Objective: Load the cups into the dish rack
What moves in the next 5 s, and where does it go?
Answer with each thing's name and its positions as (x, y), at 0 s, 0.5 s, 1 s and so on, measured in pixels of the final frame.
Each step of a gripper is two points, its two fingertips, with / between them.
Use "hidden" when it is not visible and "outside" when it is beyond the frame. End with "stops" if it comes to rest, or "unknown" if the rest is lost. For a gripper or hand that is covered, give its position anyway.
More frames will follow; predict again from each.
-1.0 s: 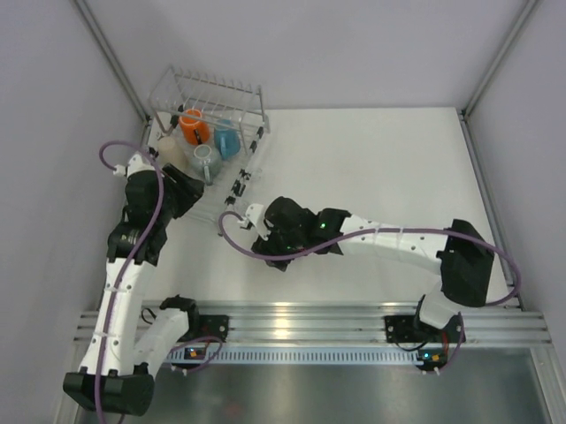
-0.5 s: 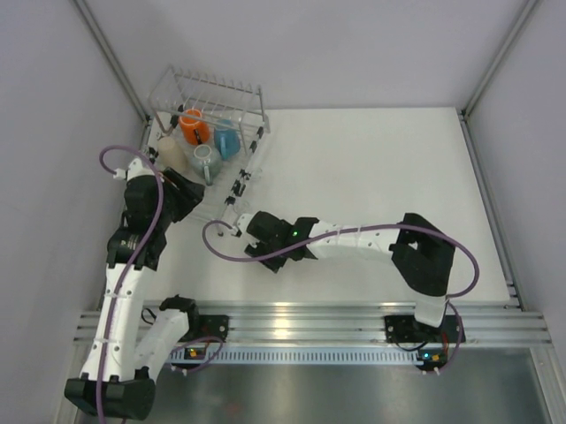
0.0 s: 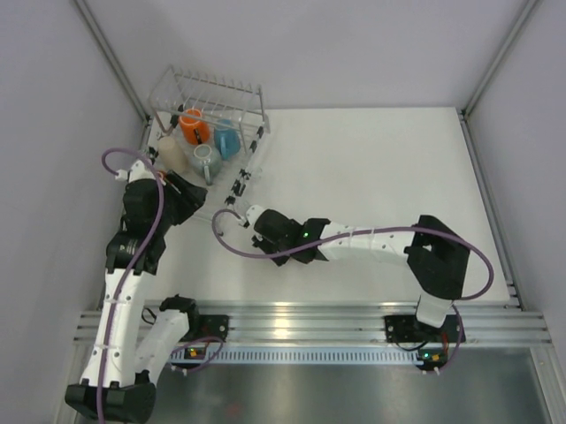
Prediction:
dark red mug with orange flower: hidden (316, 193) (317, 155) (306, 153) (301, 158) (301, 158) (302, 164) (292, 164) (224, 156) (193, 171) hidden
robot's left gripper: (190, 202)/(204, 190) (223, 190)/(234, 183) (266, 198)/(274, 197) (290, 191)/(298, 194) (299, 188)/(305, 191) (301, 186)/(303, 187) (302, 191)/(303, 190) (291, 189)/(293, 188) (225, 179)/(230, 177) (192, 193)/(198, 191) (195, 206)/(200, 203)
robot's right gripper: (271, 255)/(272, 253) (310, 187)/(312, 186) (308, 153)/(310, 152) (303, 147)/(304, 147) (300, 154)/(300, 154) (303, 155)/(303, 154) (305, 161)/(305, 160) (311, 169)/(312, 166) (323, 179)/(325, 176) (328, 182)/(332, 180) (335, 186)/(341, 183)

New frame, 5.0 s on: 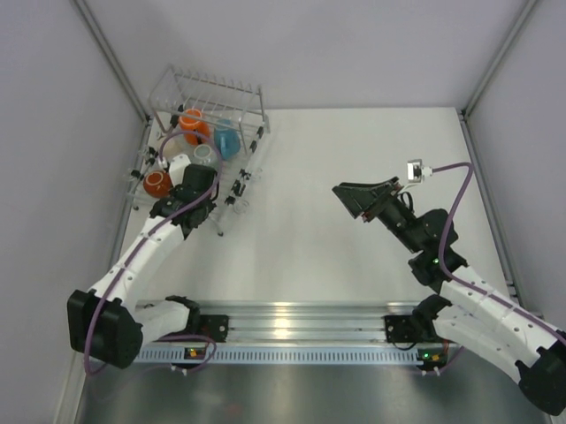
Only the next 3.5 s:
robot's left gripper: (195, 206)/(201, 203) (196, 206)/(201, 203) (200, 208)/(204, 204) (203, 208)/(208, 205) (201, 207)/(211, 200) (188, 197)/(213, 179) (227, 168)/(251, 161) (273, 183)/(292, 187)
robot's right gripper: (335, 186)/(341, 183) (335, 187)/(342, 184) (336, 187)/(343, 184) (335, 187)/(343, 185) (336, 188)/(344, 185) (331, 189)/(349, 185) (348, 173)/(377, 178) (362, 181)/(394, 184)

